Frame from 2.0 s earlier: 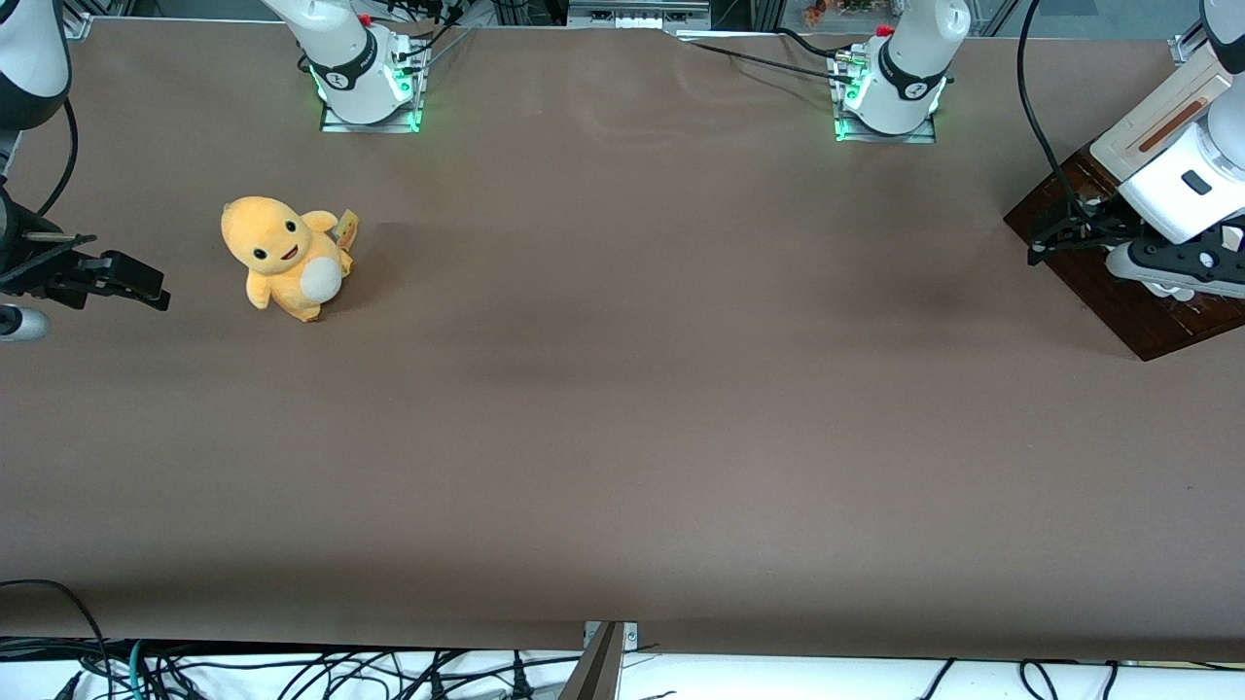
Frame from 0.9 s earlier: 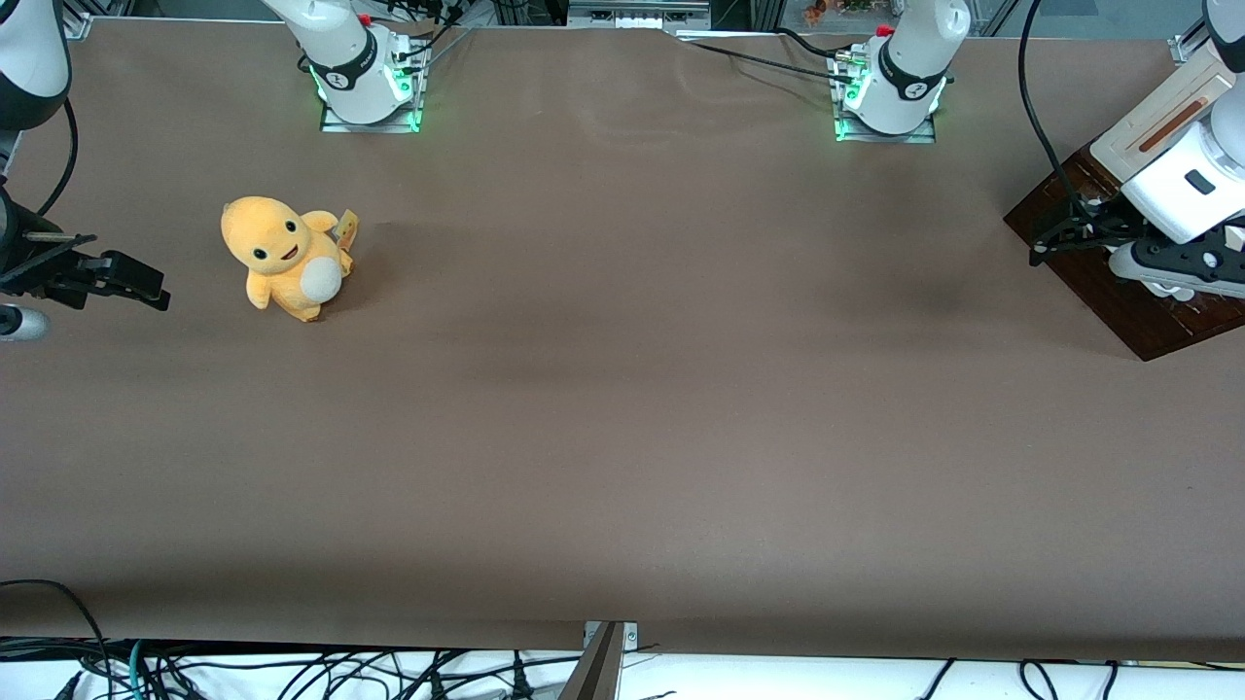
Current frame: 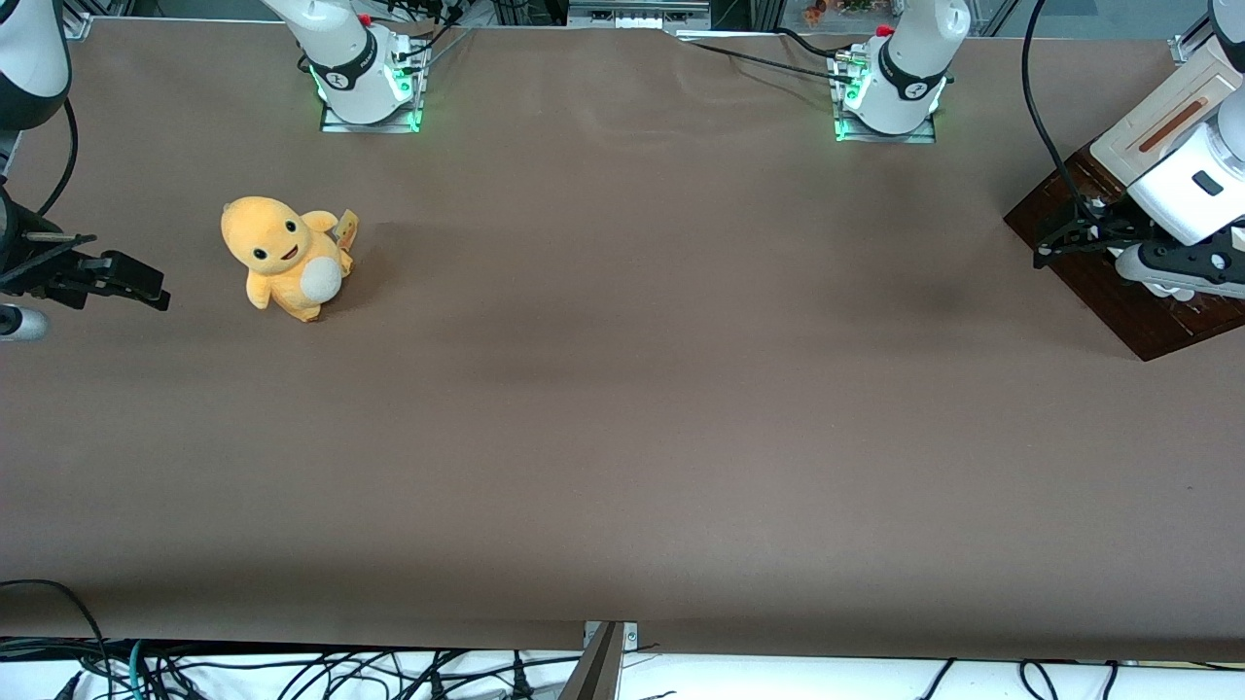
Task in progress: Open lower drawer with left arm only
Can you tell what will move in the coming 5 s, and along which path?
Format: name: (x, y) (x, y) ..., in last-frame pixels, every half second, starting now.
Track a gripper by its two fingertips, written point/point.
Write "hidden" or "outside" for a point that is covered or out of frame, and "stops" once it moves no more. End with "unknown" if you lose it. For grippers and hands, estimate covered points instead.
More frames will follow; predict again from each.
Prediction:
gripper: (1037, 262)/(1118, 276) (1022, 275)/(1097, 288) (1043, 279)/(1118, 289) (1095, 272)/(1183, 272) (1109, 276)/(1200, 259) (1069, 276)/(1139, 251) (1062, 268)/(1116, 248) (1103, 260)/(1151, 242) (1094, 261)/(1124, 244) (1108, 263)/(1137, 248) (1112, 260)/(1134, 249)

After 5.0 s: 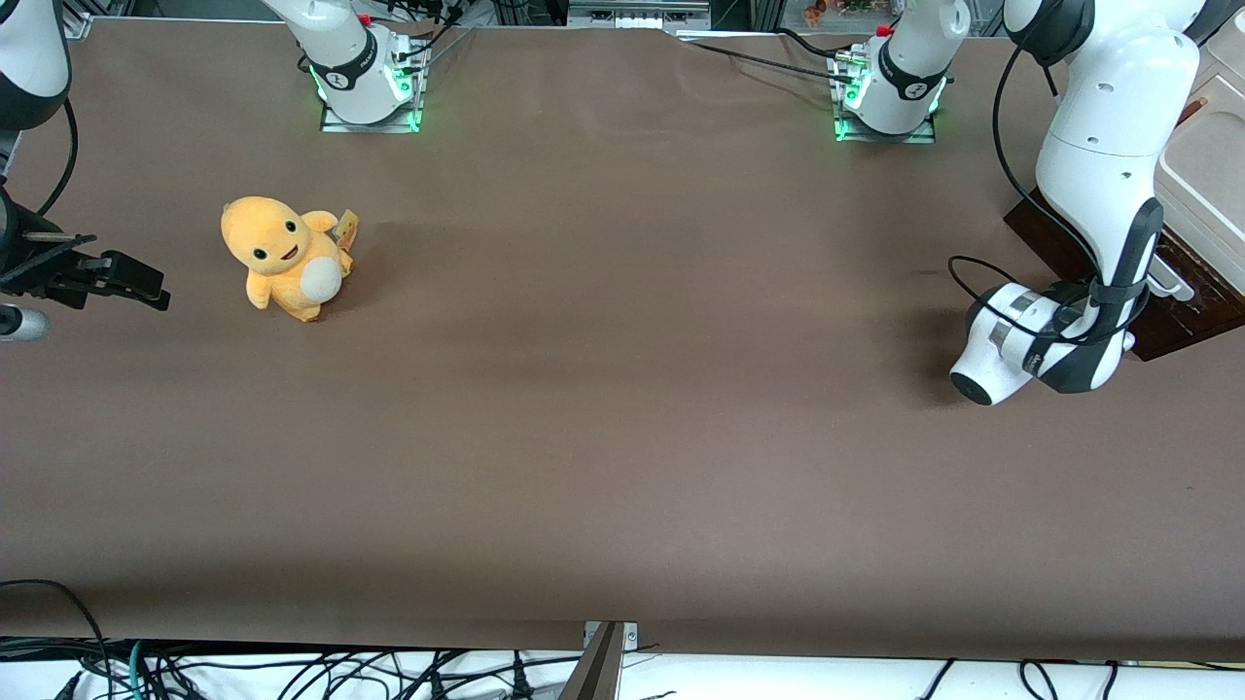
dark wooden lower drawer with white handle: (1187, 218) (1187, 218) (1187, 218) (1187, 218) (1182, 221) (1168, 232) (1156, 242) (1147, 248) (1141, 252) stops
gripper: (1112, 260)/(1134, 249) (1119, 258)/(1140, 247) (1127, 253)/(1139, 247) (1130, 254)/(1139, 249) (1124, 260)/(1133, 255) (1109, 273)/(1118, 268) (1100, 281)/(1108, 277) (1092, 288)/(1100, 283) stops

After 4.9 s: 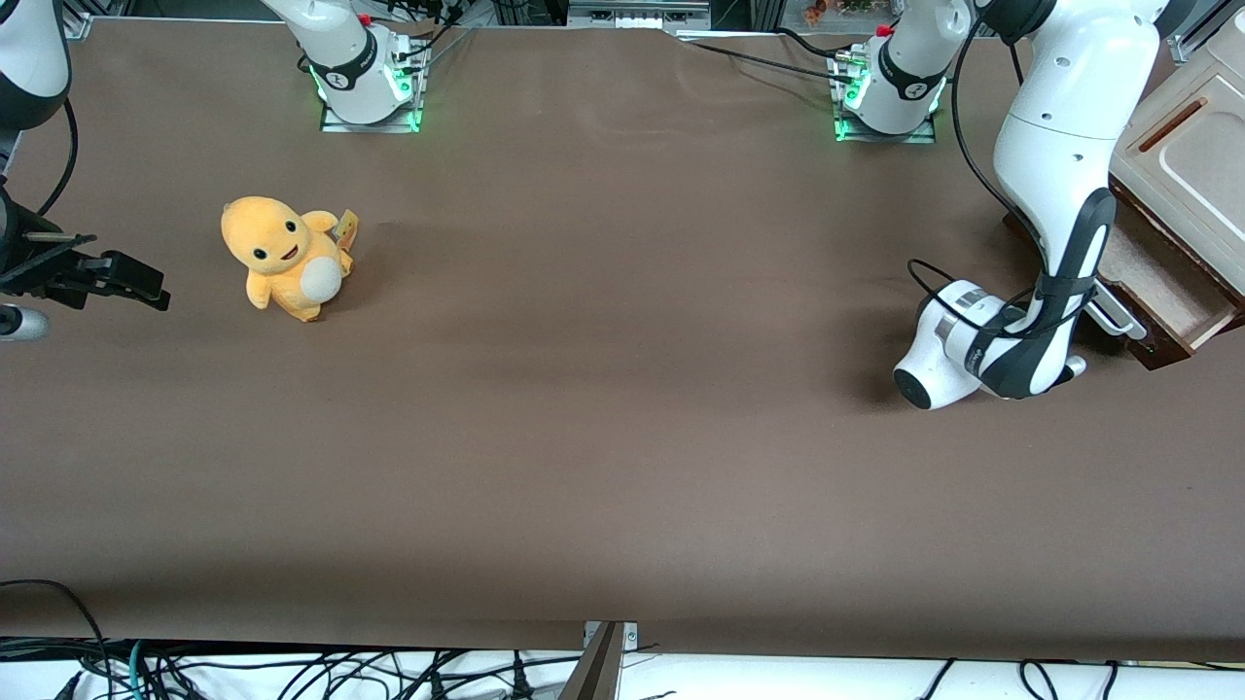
gripper: (1084, 292)/(1092, 287) (1070, 298)/(1101, 283) (1061, 303)/(1107, 282) (1071, 318)/(1129, 298) (1039, 326)/(1112, 307) (1029, 305)/(1112, 288) (1042, 254)/(1132, 238) (1009, 278)/(1086, 268) (1007, 259)/(1082, 257) stops

